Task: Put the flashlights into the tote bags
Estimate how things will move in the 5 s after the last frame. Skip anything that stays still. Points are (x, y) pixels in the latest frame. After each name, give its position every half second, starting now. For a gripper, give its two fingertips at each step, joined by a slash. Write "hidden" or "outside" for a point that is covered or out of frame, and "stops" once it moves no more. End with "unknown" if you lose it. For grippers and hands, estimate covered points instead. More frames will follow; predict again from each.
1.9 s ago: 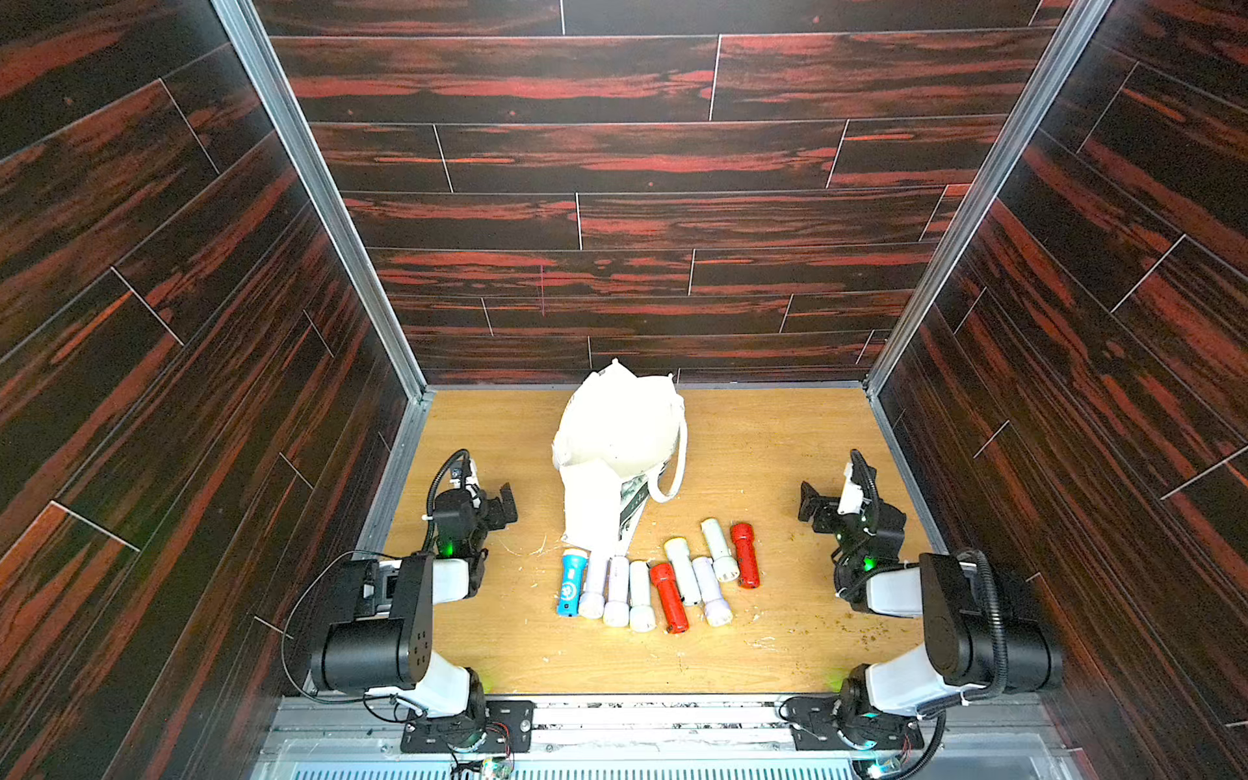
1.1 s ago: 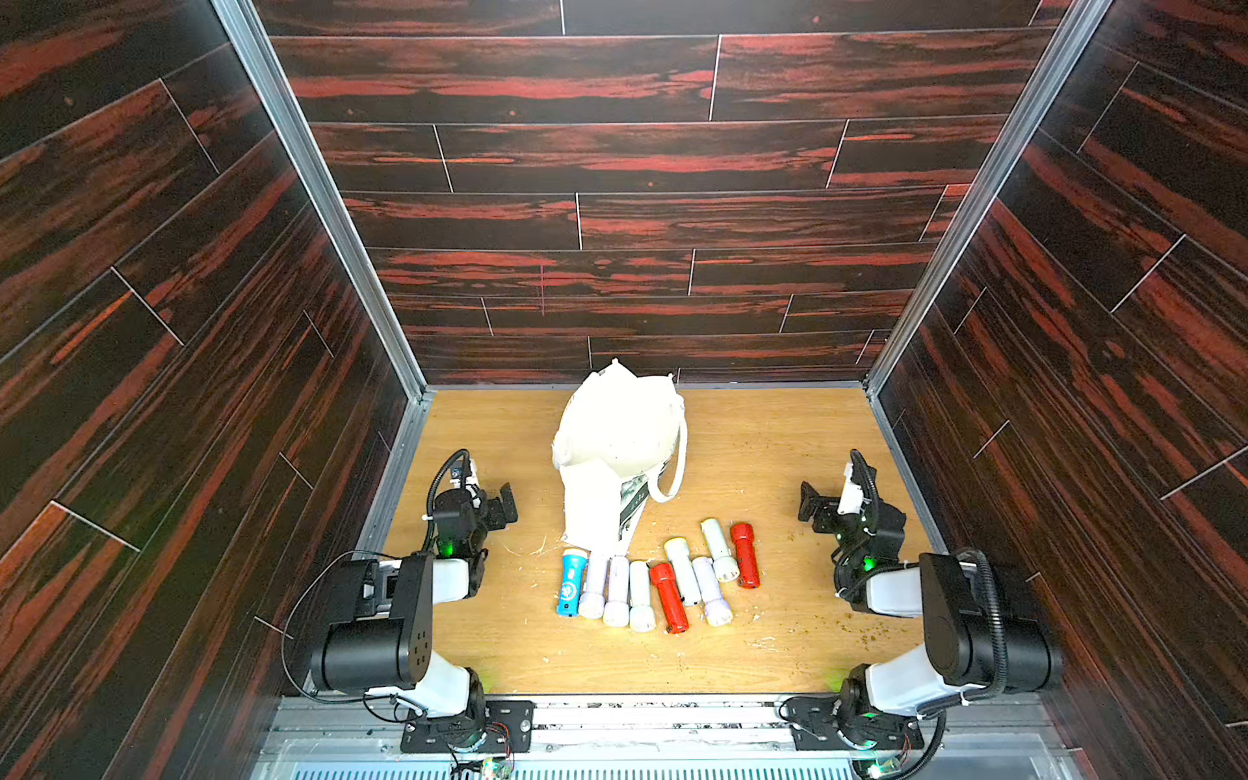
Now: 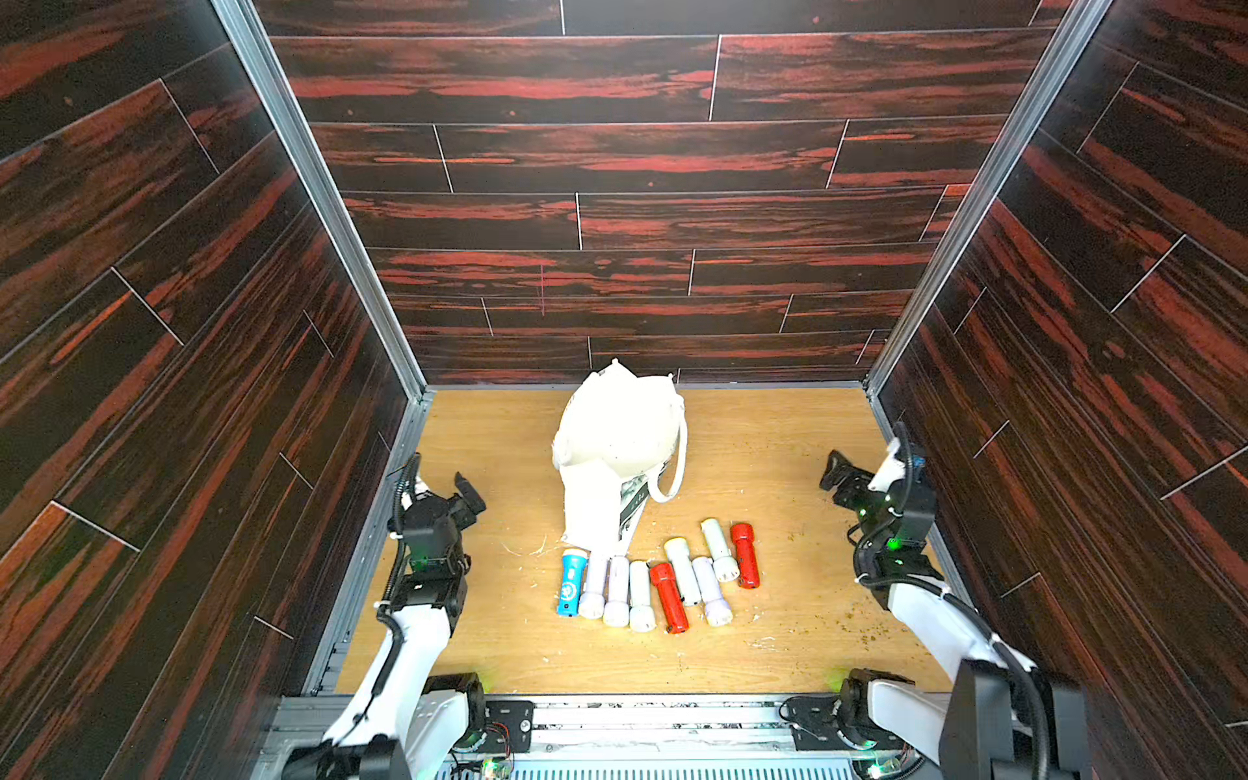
cream tote bag: (616, 450) (616, 450) (616, 450) (616, 450) (616, 450) (616, 450) (609, 447) (597, 439) (554, 454) (541, 460) (540, 460)
robot's left gripper: (410, 503)/(458, 477) (402, 523)/(439, 480) (436, 478)/(476, 441) (481, 415)/(532, 398) (531, 407)/(581, 408) (544, 407)/(574, 410) (555, 409)/(562, 410) (542, 398)/(545, 399) (523, 404)/(526, 404) stops
robot's right gripper: (832, 453)/(876, 469) (839, 459)/(872, 489) (794, 460)/(818, 486) (722, 479)/(756, 490) (725, 480)/(760, 488) (727, 485)/(763, 493) (725, 489)/(762, 497) (703, 521)/(740, 525) (670, 576)/(698, 574) (658, 584)/(682, 584) (658, 589)/(681, 589)

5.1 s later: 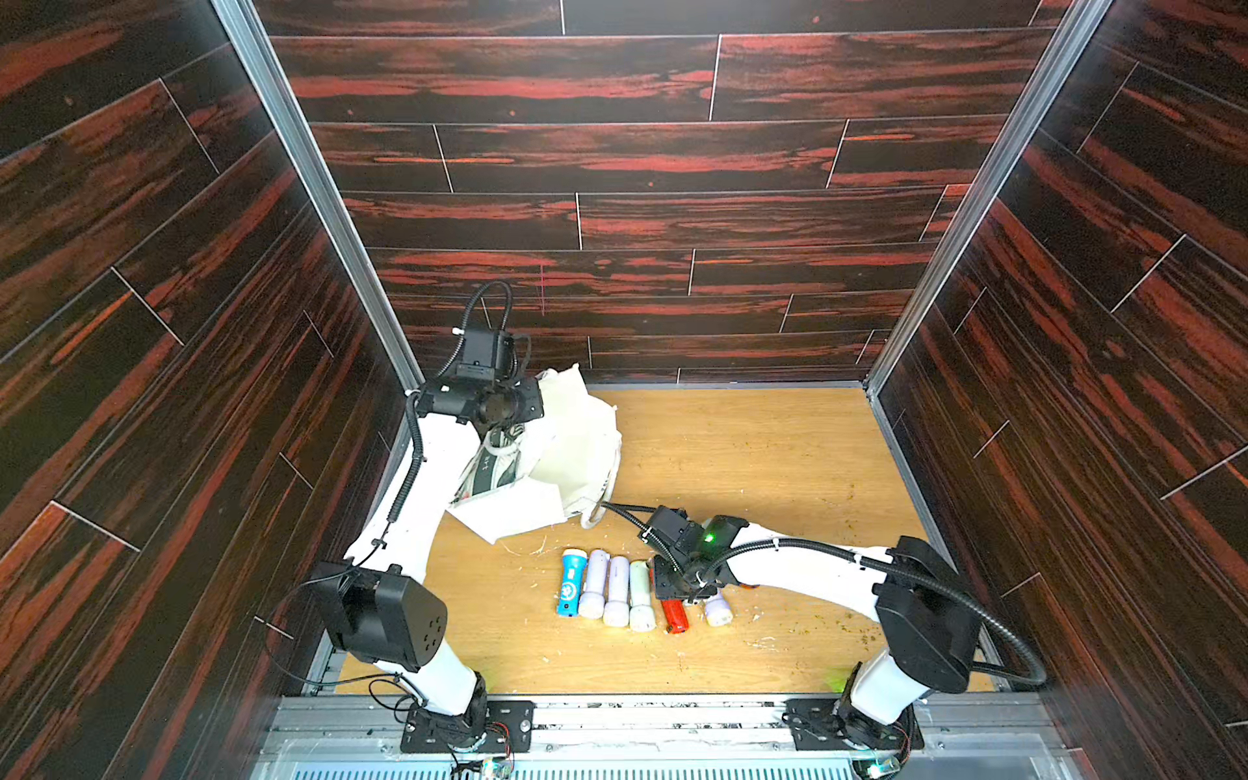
cream tote bag: (540, 460) (540, 460) (540, 461) (543, 462) (548, 464) (554, 470) (556, 470) (558, 470) stops
red flashlight: (669, 597) (669, 597) (672, 596) (674, 586) (635, 519) (597, 468) (572, 465) (558, 473) hidden hidden hidden
robot's left gripper: (526, 403)/(529, 403) (527, 403)/(530, 403) (528, 404)/(531, 403) (533, 404)/(536, 403) (541, 406)/(543, 406) (546, 410)/(549, 409) stops
robot's right gripper: (658, 589)/(681, 589) (658, 592)/(679, 591) (661, 593)/(679, 592) (666, 583)/(684, 582) (623, 509)/(641, 508) (587, 462)/(603, 461) (562, 458)/(577, 457) (543, 472)/(557, 473) (532, 473)/(546, 477) (537, 480)/(550, 485) (544, 487)/(561, 493)

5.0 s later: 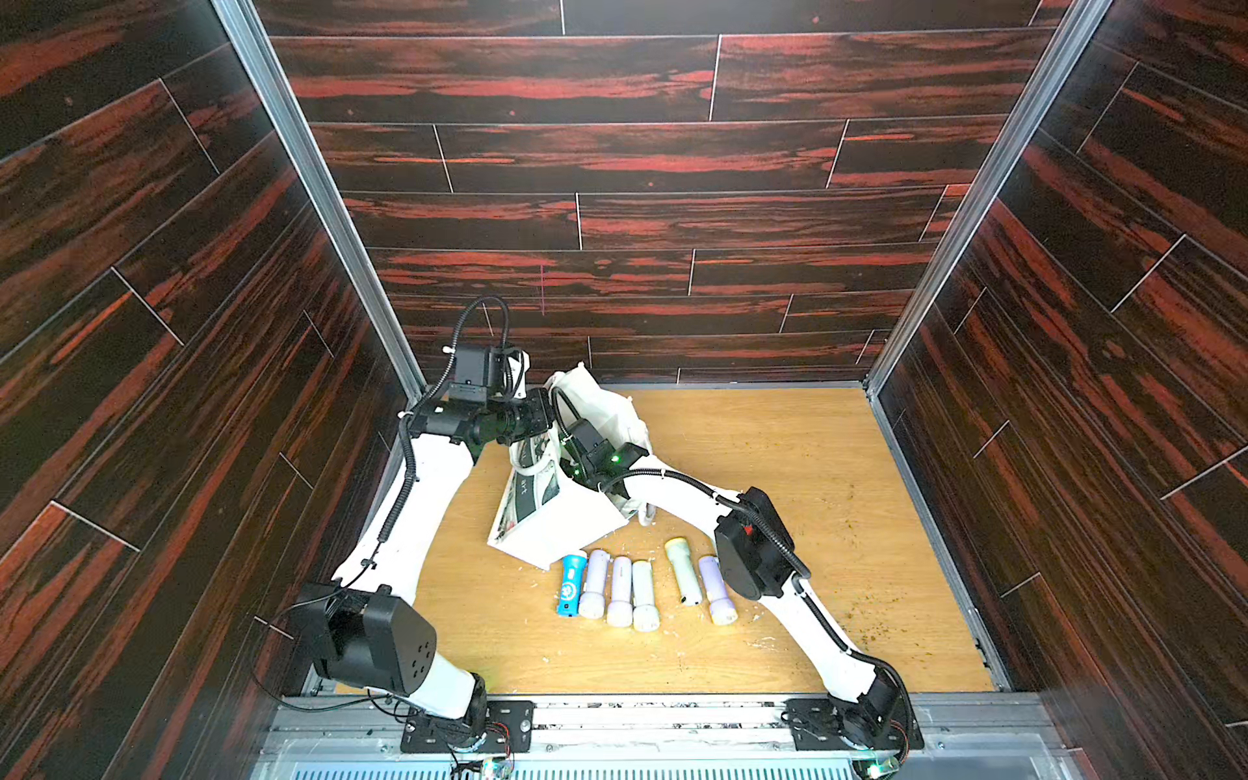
red flashlight: hidden hidden (751, 556) (751, 556) (751, 556) (751, 556) (751, 556) (754, 556) (753, 554) (755, 535) (697, 497)
robot's right gripper: (545, 487)/(561, 493) (547, 485)/(579, 494) (555, 460)/(594, 470) (630, 451)/(670, 455) (737, 534)/(773, 543) (743, 545)/(771, 552) (743, 551)/(768, 556) (744, 560)/(766, 564) (745, 559)/(763, 563) (754, 537)/(773, 543) (681, 505)/(699, 508)

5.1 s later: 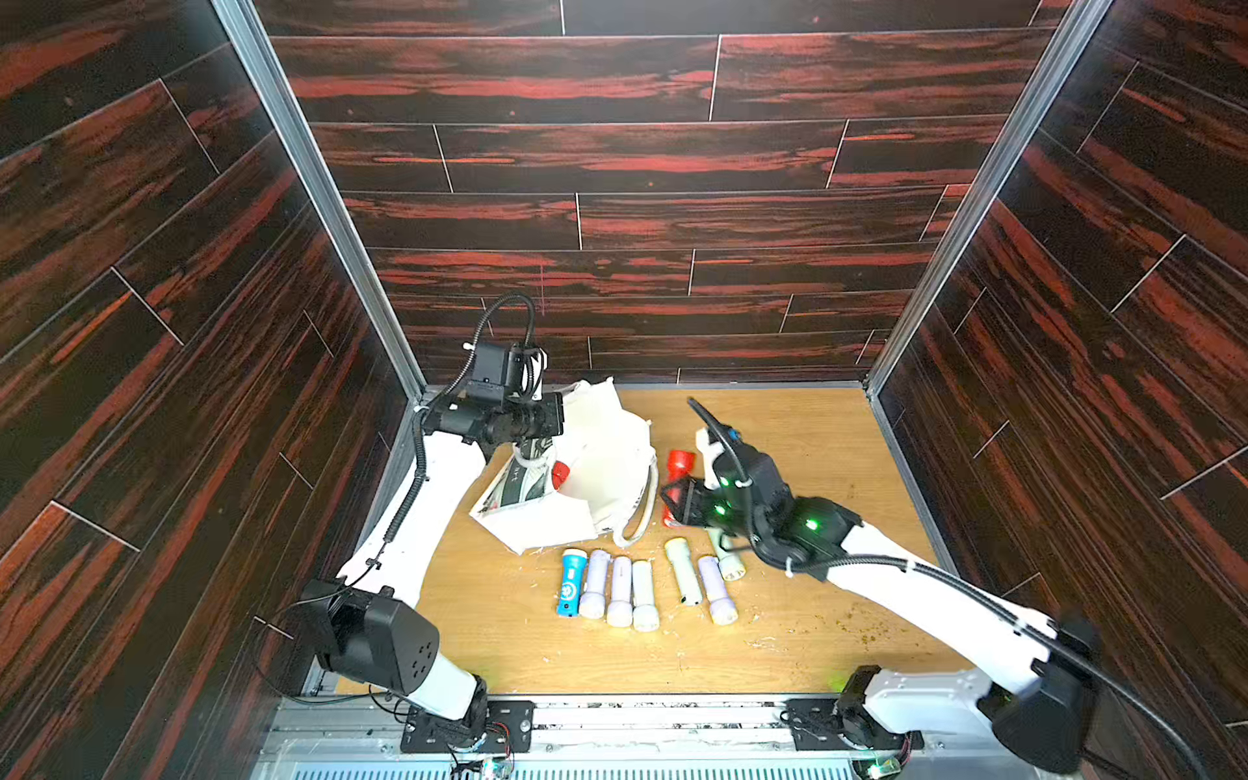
red flashlight: (679, 487) (622, 467) (590, 472) (576, 475) (575, 480) (576, 483) (576, 485) stops
robot's right gripper: (661, 491)/(678, 493) (603, 470)/(618, 472) (576, 477)/(591, 480) (560, 481)/(575, 485) (561, 493)/(575, 497) (562, 504)/(576, 508) (559, 503)/(580, 509) (554, 499)/(587, 508) (567, 492)/(602, 500) (581, 474)/(620, 480) (631, 469)/(670, 471)

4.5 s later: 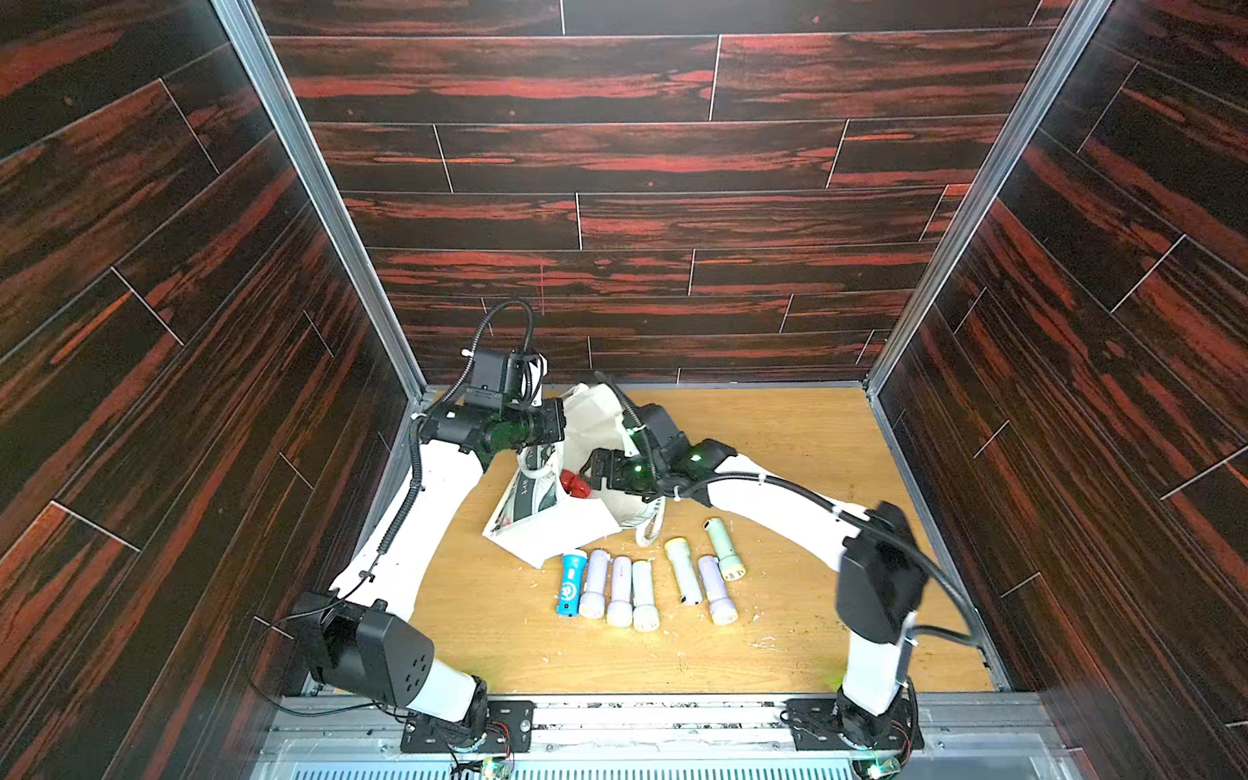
pale green flashlight: (725, 550) (725, 550) (725, 550) (725, 550) (725, 550) (725, 550) (726, 549) (727, 548) (734, 535) (736, 509) (705, 490)
robot's left gripper: (562, 422)/(564, 421) (564, 425)/(567, 424) (574, 433)/(576, 433) (568, 441)/(571, 442) (559, 443)/(562, 443) (527, 439)/(530, 439) (521, 439)/(524, 439) (523, 439)/(525, 439) (523, 439)/(526, 440) (530, 435)/(533, 436) (557, 429)/(560, 429)
robot's right gripper: (581, 474)/(620, 480) (631, 469)/(670, 471) (701, 528)/(744, 531) (715, 540)/(751, 543) (709, 539)/(738, 540) (712, 547)/(739, 547) (712, 548)/(735, 548) (716, 547)/(734, 547) (723, 539)/(741, 539) (728, 505)/(746, 507) (689, 486)/(706, 488)

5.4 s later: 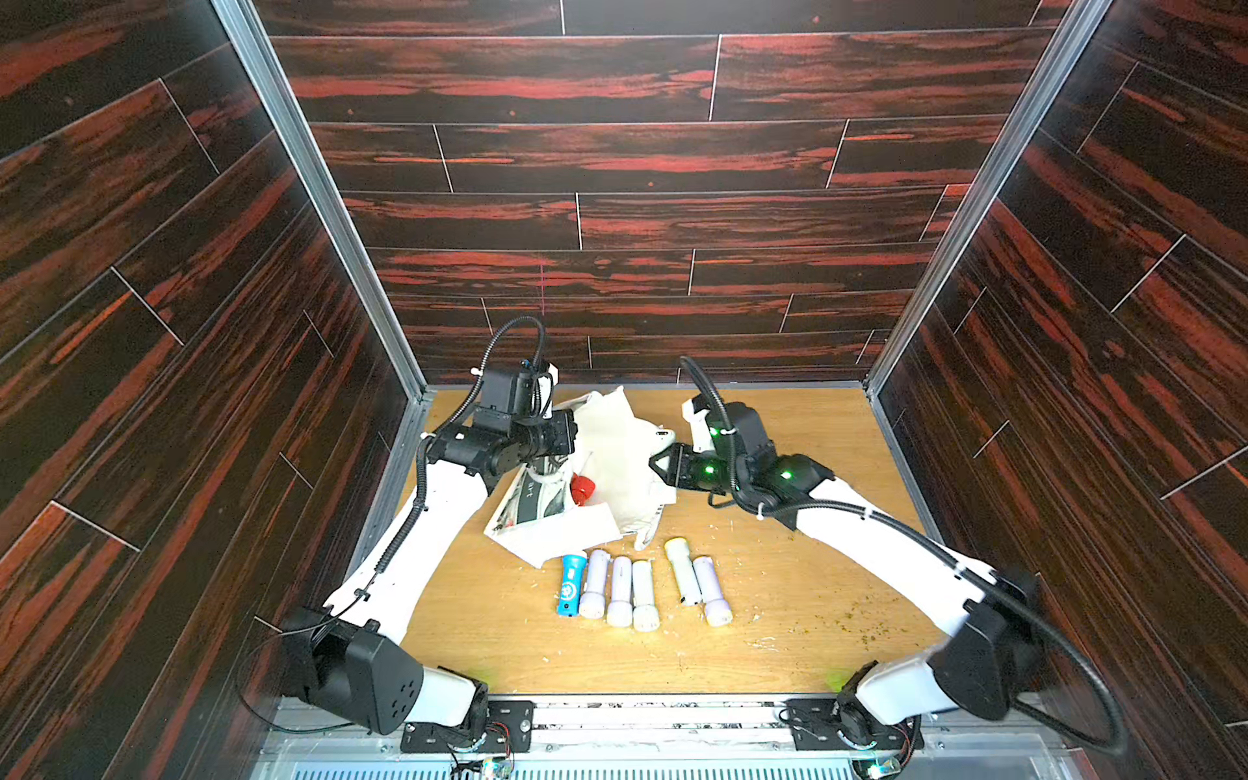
pale green flashlight: (663, 468) (634, 475) (615, 479) (603, 482) (601, 484) (599, 486) (594, 487) (589, 488) (584, 489) stops
robot's left gripper: (575, 429)/(577, 429) (590, 435)/(592, 434) (597, 436)/(599, 435) (595, 435)/(597, 434) (592, 435)/(594, 434) (592, 435)/(594, 435) (590, 436)/(592, 436) (573, 441)/(575, 440) (541, 441)/(544, 441) (525, 450)/(527, 450) (525, 450)/(528, 450)
robot's right gripper: (650, 462)/(665, 465) (622, 473)/(637, 474) (603, 476)/(618, 478) (585, 478)/(599, 480) (581, 484)/(595, 486) (579, 484)/(601, 488) (578, 481)/(611, 486) (594, 453)/(631, 456) (671, 503)/(703, 502) (694, 557)/(723, 558) (699, 579)/(726, 579)

